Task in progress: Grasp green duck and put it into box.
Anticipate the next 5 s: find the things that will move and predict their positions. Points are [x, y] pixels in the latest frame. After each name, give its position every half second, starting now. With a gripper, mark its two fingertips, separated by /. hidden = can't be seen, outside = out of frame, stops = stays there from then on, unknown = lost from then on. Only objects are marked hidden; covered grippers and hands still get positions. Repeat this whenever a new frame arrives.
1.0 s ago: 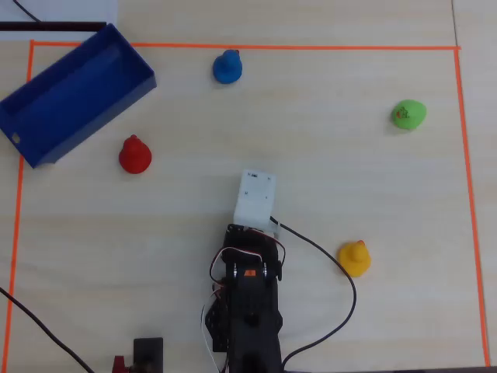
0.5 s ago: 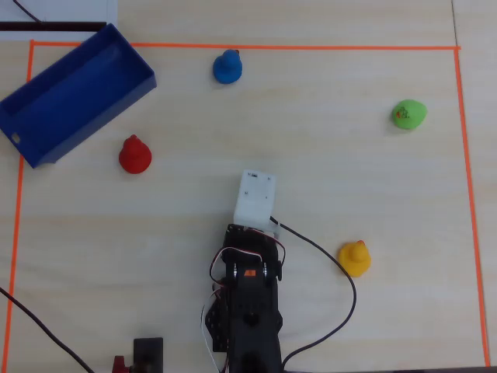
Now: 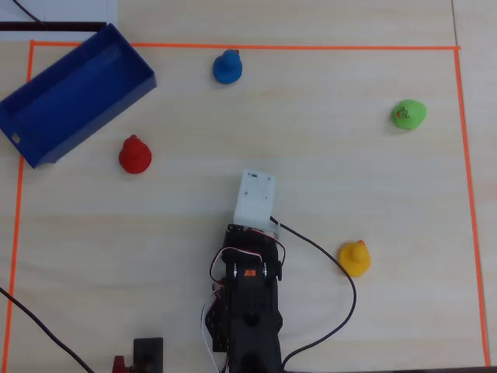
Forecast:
gripper: [247, 231]/[246, 231] [247, 231]/[246, 231] [247, 231]/[246, 231] [247, 231]/[246, 231] [272, 202]/[258, 197] [421, 117]/[390, 92] [487, 116]/[456, 85] [450, 121]/[420, 92] [465, 101]/[436, 72] [442, 112]/[415, 85] [435, 117]/[409, 92]

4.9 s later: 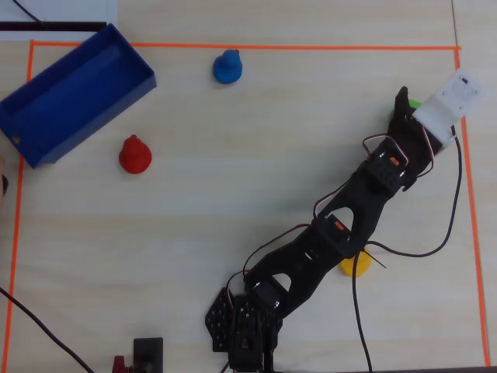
gripper: [438, 115]/[412, 89] [432, 119]/[407, 94] [432, 120]/[406, 96] [426, 123]/[409, 108] [414, 124]/[409, 119] [360, 80]/[355, 74] [126, 153]/[118, 150] [41, 132]/[32, 131] [27, 81]/[19, 81] [87, 79]/[71, 79] [74, 55]/[64, 55]

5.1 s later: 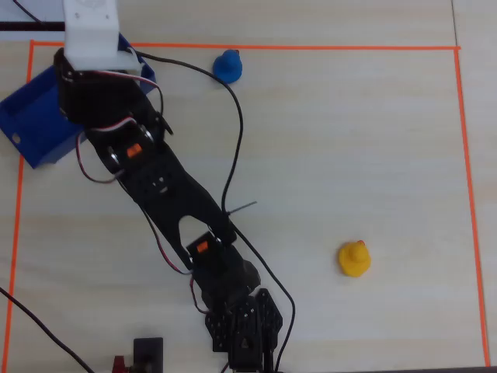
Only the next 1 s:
gripper: [71, 43]/[70, 43] [202, 87]/[202, 87] [220, 161]/[220, 161]

